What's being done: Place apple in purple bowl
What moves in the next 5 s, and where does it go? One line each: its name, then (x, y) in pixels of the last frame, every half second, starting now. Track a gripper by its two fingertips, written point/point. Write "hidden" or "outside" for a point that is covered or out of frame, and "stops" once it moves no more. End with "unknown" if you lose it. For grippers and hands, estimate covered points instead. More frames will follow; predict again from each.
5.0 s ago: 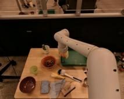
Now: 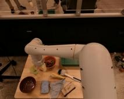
red apple: (40, 67) (39, 68) (38, 70) (36, 71) (35, 72) (34, 73) (32, 74) (31, 75) (30, 76) (29, 78) (28, 79)
robot's right gripper: (40, 71)/(39, 71) (38, 73)/(37, 73) (36, 75)/(35, 75) (34, 77)/(33, 76) (31, 78)/(31, 78) (31, 78)/(30, 78) (30, 79)/(29, 79) (30, 79)/(29, 79) (29, 79)/(28, 79) (28, 79)/(27, 79) (26, 81)/(25, 81)

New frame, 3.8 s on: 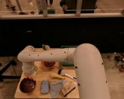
red apple: (30, 76) (29, 77) (28, 78) (27, 79) (26, 80) (27, 80) (27, 80) (27, 80) (28, 81) (28, 83) (28, 85)
robot's right gripper: (29, 79)/(28, 79) (28, 79)/(27, 79) (27, 80)/(26, 80) (26, 82)/(25, 81) (25, 83)/(23, 83) (25, 83)/(24, 83) (28, 83)/(23, 83) (32, 83)/(18, 84) (34, 83)/(17, 83) (34, 82)/(18, 82) (35, 80)/(19, 80)

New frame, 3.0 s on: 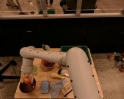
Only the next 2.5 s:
red apple: (27, 80) (27, 80) (28, 81) (28, 83) (28, 85) (28, 86)
robot's right gripper: (28, 83)/(23, 83) (32, 83)/(18, 84) (34, 83)/(17, 83) (34, 82)/(18, 82) (35, 80)/(19, 80) (37, 78)/(21, 77)

